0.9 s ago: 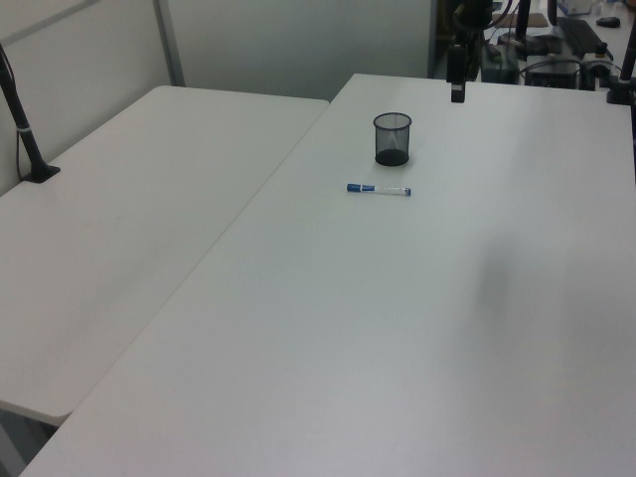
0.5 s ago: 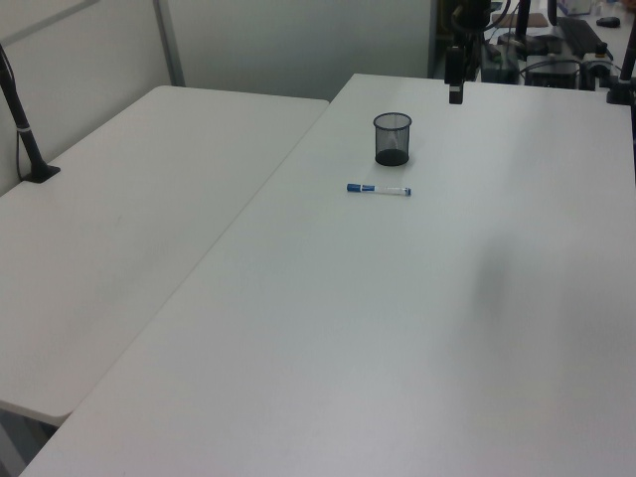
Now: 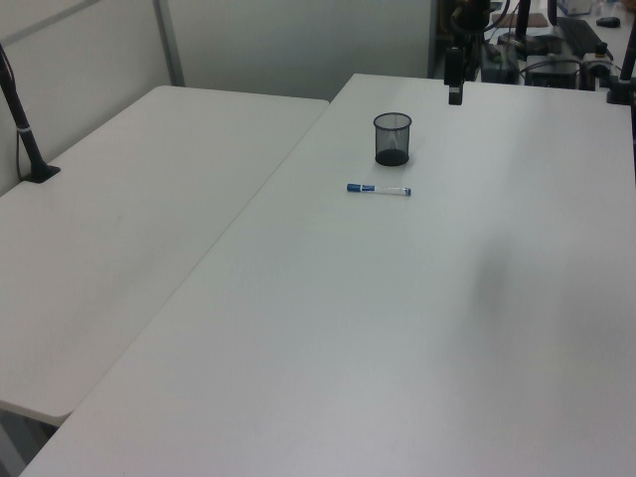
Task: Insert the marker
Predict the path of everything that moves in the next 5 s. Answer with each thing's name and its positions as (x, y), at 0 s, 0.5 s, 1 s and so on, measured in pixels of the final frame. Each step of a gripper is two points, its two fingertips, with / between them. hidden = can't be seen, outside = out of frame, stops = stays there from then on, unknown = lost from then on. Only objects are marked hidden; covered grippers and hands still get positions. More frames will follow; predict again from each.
blue and white marker: (379, 190) (379, 190) (379, 190) (379, 190) (379, 190) (379, 190) (379, 190) (378, 190) (377, 193) (368, 163) (370, 112)
gripper: (468, 80)/(456, 103) (448, 88)/(436, 110) (428, 97)/(417, 118) (398, 129)/(385, 150) (378, 159)/(366, 180) (362, 178)/(353, 193) (360, 178)/(352, 193) (359, 186)/(353, 195) (356, 188)/(354, 193) (346, 160)/(343, 164) (355, 100)/(351, 103)

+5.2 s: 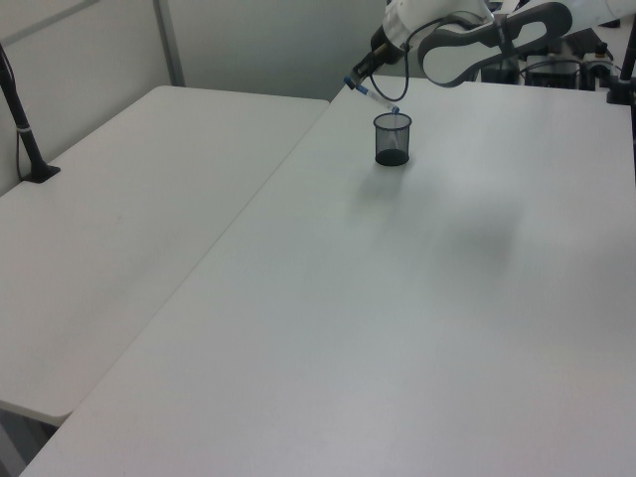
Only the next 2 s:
blue and white marker: (372, 95) (375, 90) (376, 101) (385, 121) (390, 129)
gripper: (355, 82)/(351, 85) (365, 69)/(361, 72) (362, 87)/(358, 90) (374, 87)/(359, 96) (371, 92)/(349, 107)

